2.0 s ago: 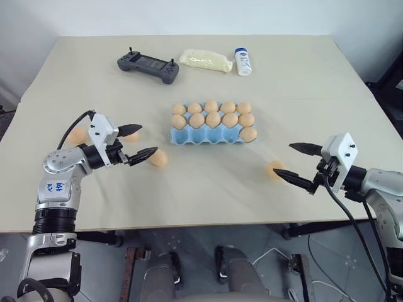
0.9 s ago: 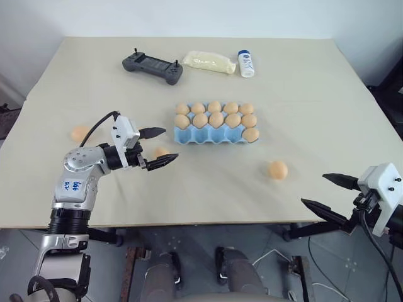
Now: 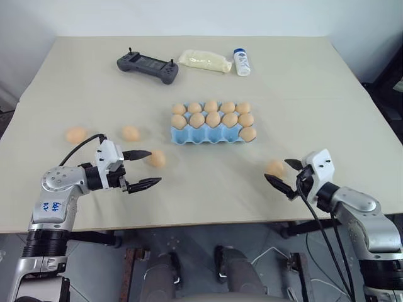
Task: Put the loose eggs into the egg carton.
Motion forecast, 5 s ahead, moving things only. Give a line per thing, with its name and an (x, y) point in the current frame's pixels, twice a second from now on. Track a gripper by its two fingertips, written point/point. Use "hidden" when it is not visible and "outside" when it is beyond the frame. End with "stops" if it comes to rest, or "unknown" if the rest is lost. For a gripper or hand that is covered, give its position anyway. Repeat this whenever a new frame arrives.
brown egg: (276, 169) (275, 160) (241, 120) (222, 127) (222, 130) (222, 130) (222, 130) (222, 130) (222, 130) (223, 130) (226, 130)
brown egg: (156, 159) (152, 160) (148, 160) (147, 160) (148, 160) (148, 160) (149, 160) (149, 160) (153, 157) (166, 138) (191, 132)
brown egg: (131, 134) (128, 134) (123, 135) (122, 135) (122, 135) (122, 135) (122, 135) (122, 135) (122, 135) (125, 133) (127, 133)
brown egg: (76, 135) (74, 136) (67, 138) (65, 139) (65, 139) (66, 139) (66, 138) (66, 138) (66, 138) (68, 138) (72, 136)
left gripper: (152, 154)/(162, 179) (148, 150)/(159, 175) (143, 144)/(157, 168) (141, 141)/(156, 165) (129, 143)/(150, 161) (104, 149)/(136, 152) (113, 156)/(149, 155) (133, 158)/(165, 158) (142, 155)/(163, 155) (155, 137)/(176, 139) (180, 130)/(201, 134)
right gripper: (284, 160)/(264, 174) (281, 154)/(264, 162) (247, 113)/(230, 123) (226, 116)/(209, 128) (224, 118)/(210, 138) (230, 133)/(227, 159) (230, 135)/(232, 164) (229, 136)/(231, 164) (231, 135)/(233, 164) (236, 133)/(236, 162) (246, 133)/(243, 161)

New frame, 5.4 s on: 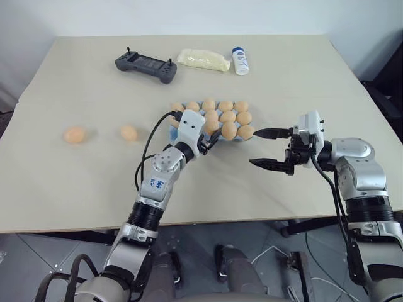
brown egg: (129, 133) (129, 133) (129, 133) (129, 133) (128, 133) (133, 132) (162, 127) (191, 122) (193, 129) stops
left gripper: (201, 123)/(221, 129) (192, 129)/(220, 138) (128, 144)/(158, 154) (100, 146)/(130, 152) (105, 134)/(135, 136) (120, 128)/(146, 128) (151, 123)/(174, 128) (183, 119)/(203, 128) (190, 117)/(210, 129) (137, 100)/(165, 115) (63, 138)/(99, 142)
right gripper: (253, 133)/(249, 160) (253, 132)/(248, 159) (249, 131)/(246, 158) (247, 130)/(244, 157) (246, 131)/(242, 158) (245, 131)/(242, 158) (248, 132)/(244, 159) (250, 133)/(245, 159) (253, 132)/(246, 159) (252, 129)/(246, 155) (245, 124)/(241, 151)

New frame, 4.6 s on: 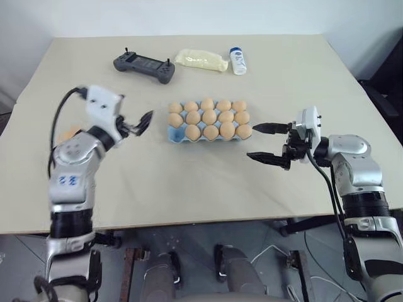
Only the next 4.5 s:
brown egg: (74, 135) (74, 135) (73, 136) (71, 136) (69, 137) (107, 108) (161, 118) (174, 122) (176, 132) (177, 133)
left gripper: (123, 96)/(153, 111) (48, 149)/(85, 150) (51, 146)/(86, 146) (55, 137)/(87, 136) (59, 134)/(81, 133) (97, 104)/(120, 105) (154, 113)/(173, 119) (168, 113)/(187, 123) (164, 111)/(184, 125) (137, 111)/(157, 126)
right gripper: (252, 128)/(246, 154) (243, 123)/(239, 150) (241, 125)/(238, 151) (241, 126)/(238, 153) (241, 126)/(238, 153) (241, 128)/(238, 155) (248, 128)/(243, 156) (253, 129)/(246, 156) (253, 128)/(246, 155) (254, 125)/(246, 151)

